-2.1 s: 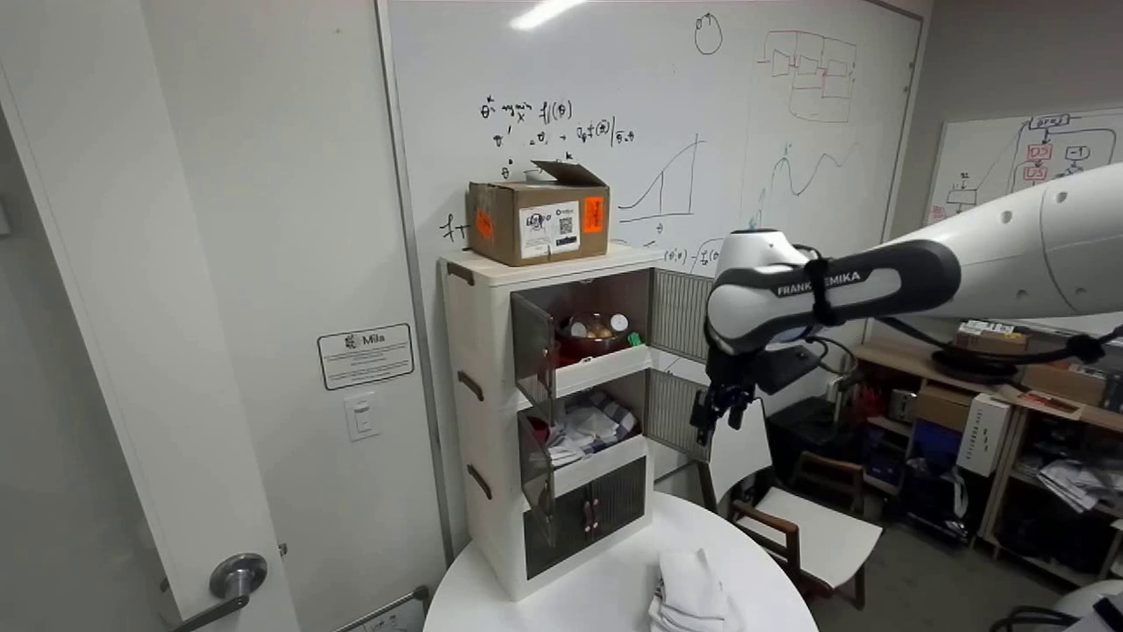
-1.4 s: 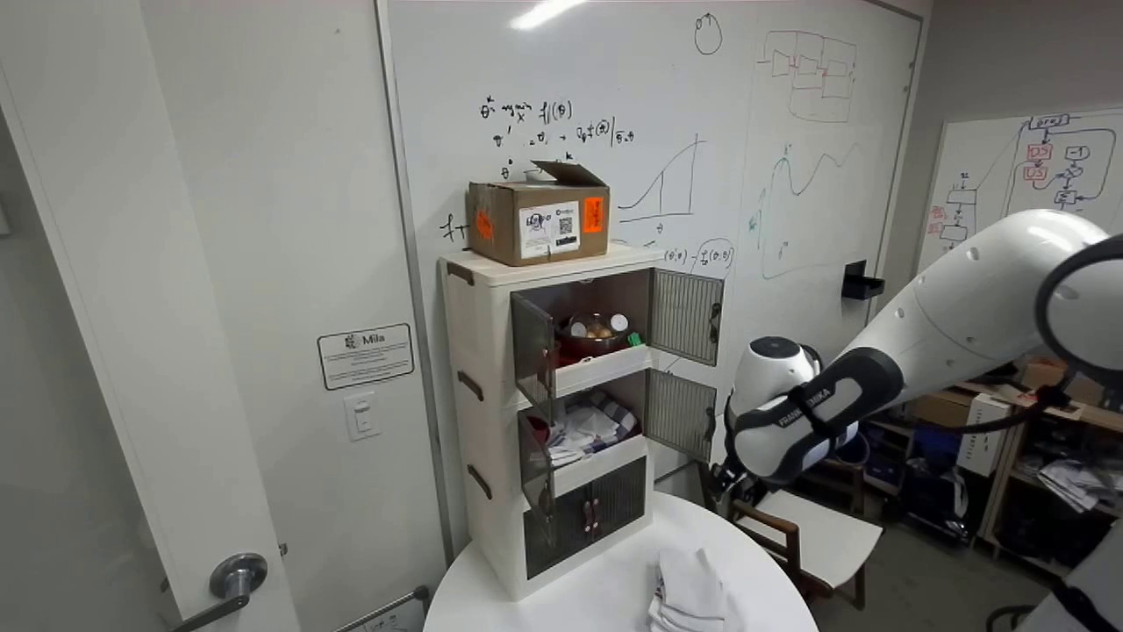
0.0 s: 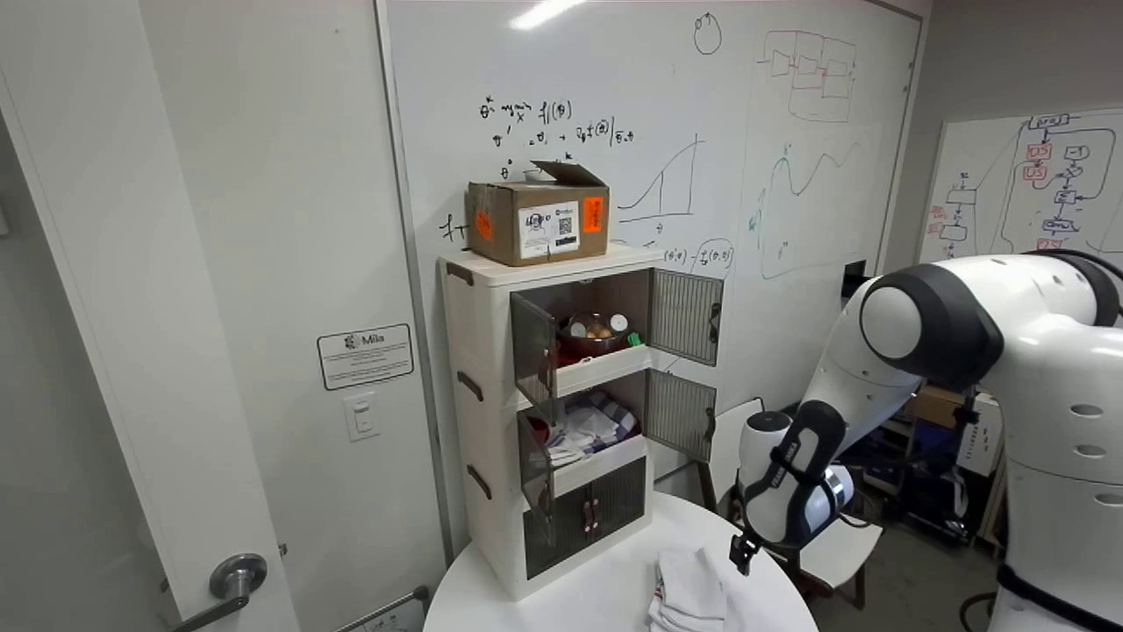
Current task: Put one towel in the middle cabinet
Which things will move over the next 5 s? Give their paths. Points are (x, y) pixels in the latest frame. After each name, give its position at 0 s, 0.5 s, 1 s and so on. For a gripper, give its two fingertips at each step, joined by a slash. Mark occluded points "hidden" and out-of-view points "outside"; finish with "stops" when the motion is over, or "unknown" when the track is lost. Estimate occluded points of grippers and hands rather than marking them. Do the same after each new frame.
gripper: (771, 548)/(744, 571) (741, 542)/(719, 568) (731, 560)/(712, 588) (720, 571)/(704, 601) (717, 580)/(704, 612) (714, 582)/(702, 615) (715, 583)/(704, 617) (712, 585)/(701, 619) (709, 586)/(697, 620) (714, 583)/(703, 617) (714, 590)/(707, 613)

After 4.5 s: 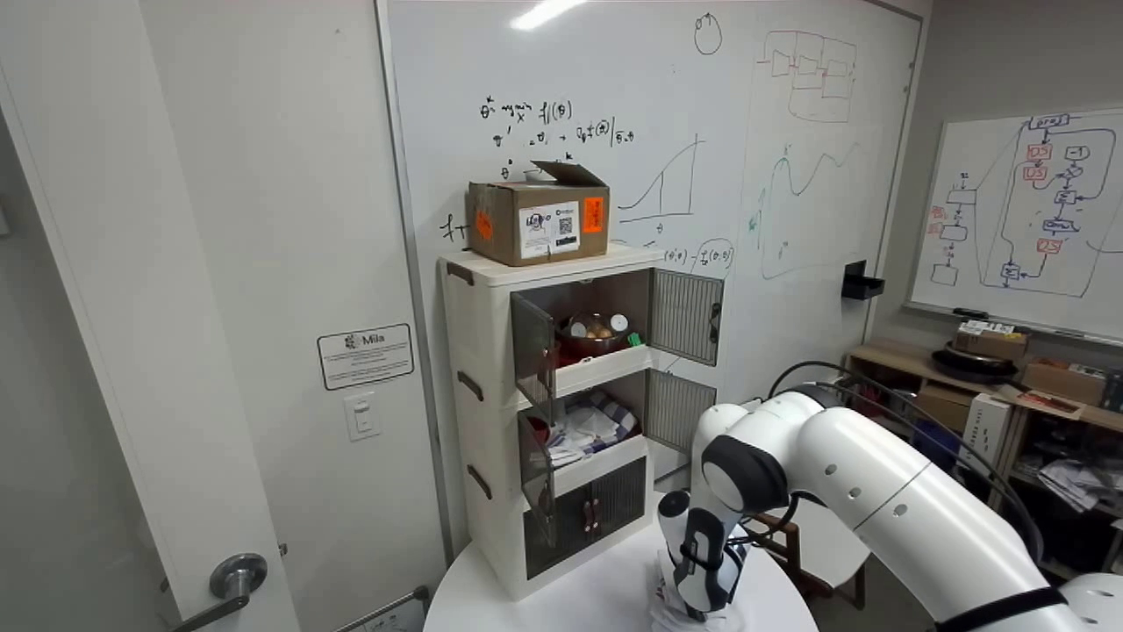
white towel with blue stripe: (691, 586) (691, 586) (690, 580) (679, 561) (661, 533) (642, 506) (624, 453) (618, 433) (612, 420) stops
gripper: (714, 583)/(703, 617) (714, 590)/(707, 612) (707, 596)/(706, 598) (697, 576)/(696, 579) (695, 531)/(693, 532) (665, 499)/(663, 498) (637, 446)/(635, 444) (622, 401)/(620, 400) (605, 405)/(603, 404) (601, 424)/(599, 423) (601, 425)/(599, 423)

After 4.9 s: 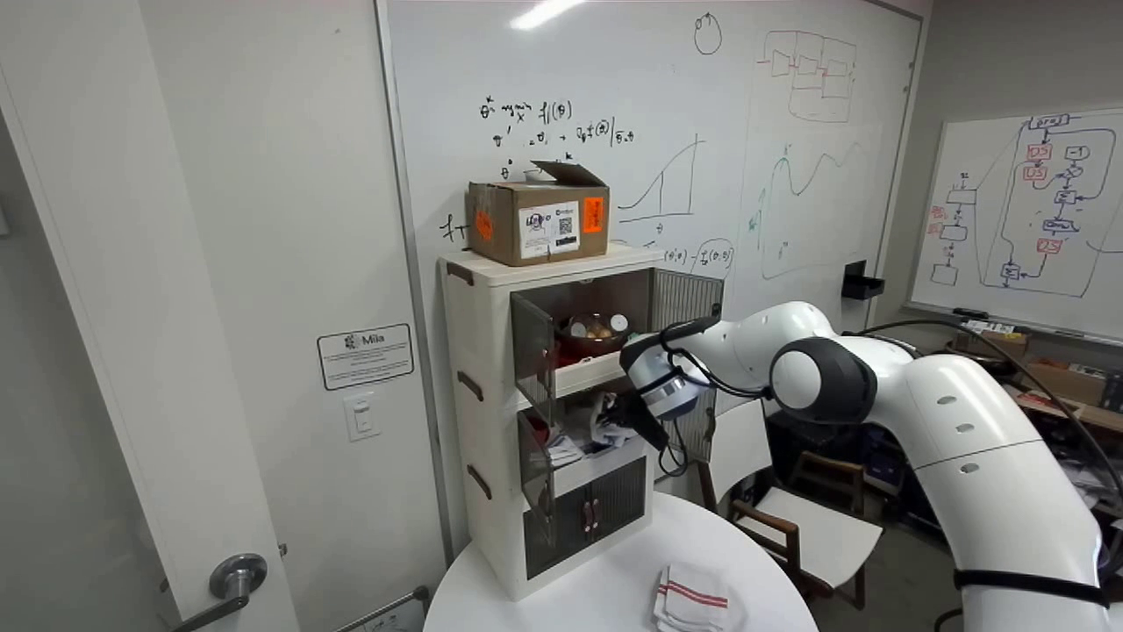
gripper: (601, 424)/(599, 422) (599, 425)/(597, 424) (591, 428)/(589, 427) (587, 414)/(585, 413) (585, 412)/(583, 411) (582, 416)/(580, 415) (584, 422)/(578, 419) (594, 424)/(573, 413) (604, 422)/(579, 406) (620, 442)/(593, 428) (641, 440)/(610, 436)

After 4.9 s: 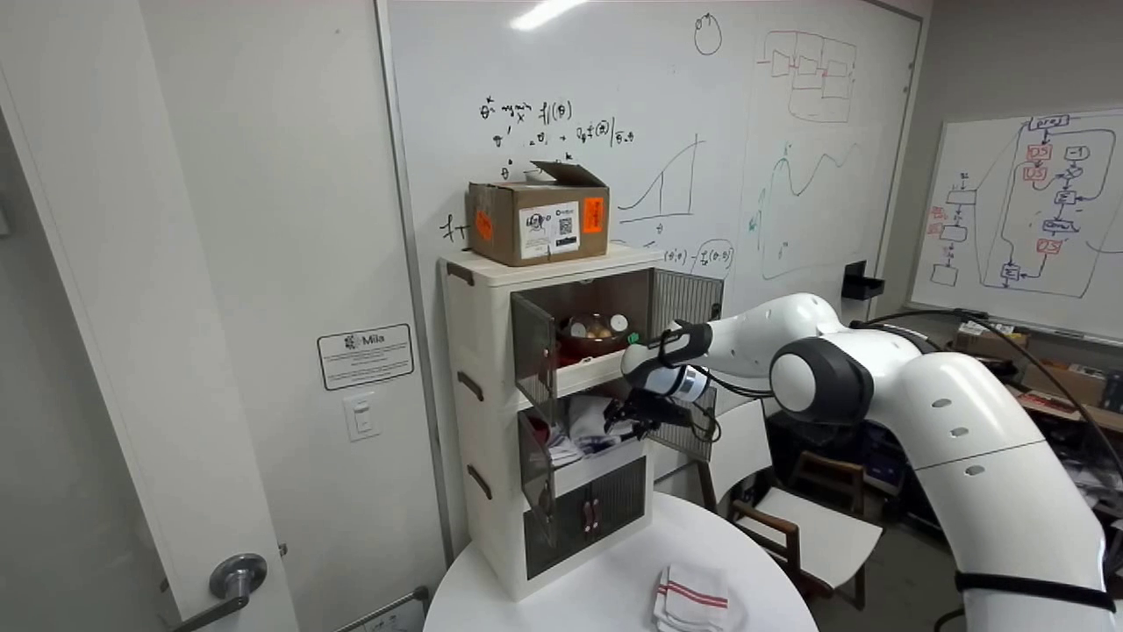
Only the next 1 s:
gripper: (638, 439)/(608, 433) (658, 452)/(629, 457) (683, 459)/(656, 473)

